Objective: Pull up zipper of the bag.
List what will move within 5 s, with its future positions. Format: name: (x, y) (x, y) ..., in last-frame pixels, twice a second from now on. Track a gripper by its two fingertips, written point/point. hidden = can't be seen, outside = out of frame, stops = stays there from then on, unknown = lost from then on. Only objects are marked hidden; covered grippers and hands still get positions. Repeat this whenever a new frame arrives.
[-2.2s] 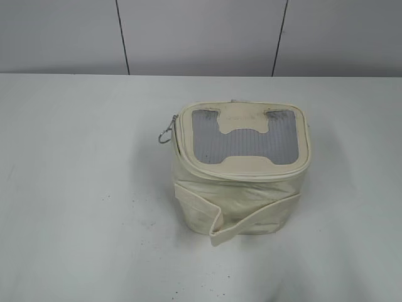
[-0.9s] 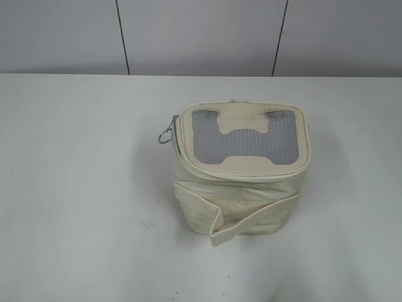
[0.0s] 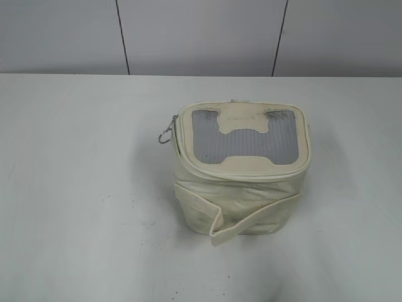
cream fabric bag with mesh lid: (242, 169) (242, 169) (242, 169) (242, 169) (241, 169) (241, 169) (240, 168) (240, 167) (238, 164) (237, 161) (240, 161)
metal zipper pull with ring: (167, 131) (167, 131) (167, 131) (167, 131) (166, 130) (165, 128) (165, 125) (164, 125) (163, 127) (183, 157) (227, 186)
robot's left gripper: outside outside (58, 113)/(71, 111) (121, 116)/(132, 120) (139, 131)/(150, 136) (140, 119)/(153, 125) (148, 117)/(158, 136) (158, 128)/(163, 137) (155, 142)/(155, 142) (162, 175)/(162, 175) (226, 213)/(226, 213)
robot's right gripper: outside outside (317, 44)/(344, 28) (237, 71)/(249, 59) (204, 104)/(214, 94) (204, 112)/(209, 107) (206, 110)/(206, 109) (205, 110)/(206, 109) (207, 102)/(208, 101) (210, 98)/(210, 97) (209, 98)/(210, 97)

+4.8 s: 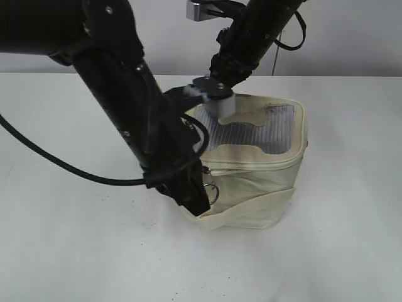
metal zipper pull with ring: (210, 188) (255, 181) (264, 179) (244, 186) (241, 187) (245, 187) (247, 188) (249, 189) stops
robot's left gripper: (201, 211)/(201, 211) (255, 204)/(255, 204) (268, 198)/(268, 198) (260, 172)/(274, 192) (217, 80)/(239, 98) (221, 70)/(241, 82) (254, 81)/(271, 91) (262, 103)/(276, 110) (268, 107)/(270, 108) stops
robot's right gripper: (210, 98)/(210, 97) (209, 98)/(210, 97) (209, 98)/(210, 97) (201, 91)/(215, 86) (245, 46)/(272, 37) (329, 48)/(362, 44) (356, 151)/(391, 146) (334, 155)/(360, 144) (319, 154)/(338, 138) (300, 158)/(315, 145) (300, 146)/(301, 146)

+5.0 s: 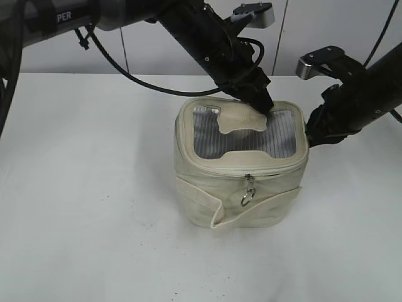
metal zipper pull with ring: (249, 191) (249, 193) (248, 194) (247, 194) (246, 193) (244, 193) stops
metal zipper pull with ring: hidden (314, 146) (309, 156) (285, 175) (261, 195) (255, 196) (253, 193) stops
robot's left gripper: (267, 109)/(268, 109) (267, 109)/(268, 109) (267, 109)/(269, 110) (267, 109)/(269, 110) (267, 110)/(269, 110) (232, 83)/(248, 93) outside outside outside outside outside
robot's right gripper: (299, 144)/(300, 143) (323, 153)/(323, 153) (330, 170)/(330, 170) (271, 202)/(271, 202) (246, 198)/(252, 194) (313, 149)/(355, 139) outside outside stops

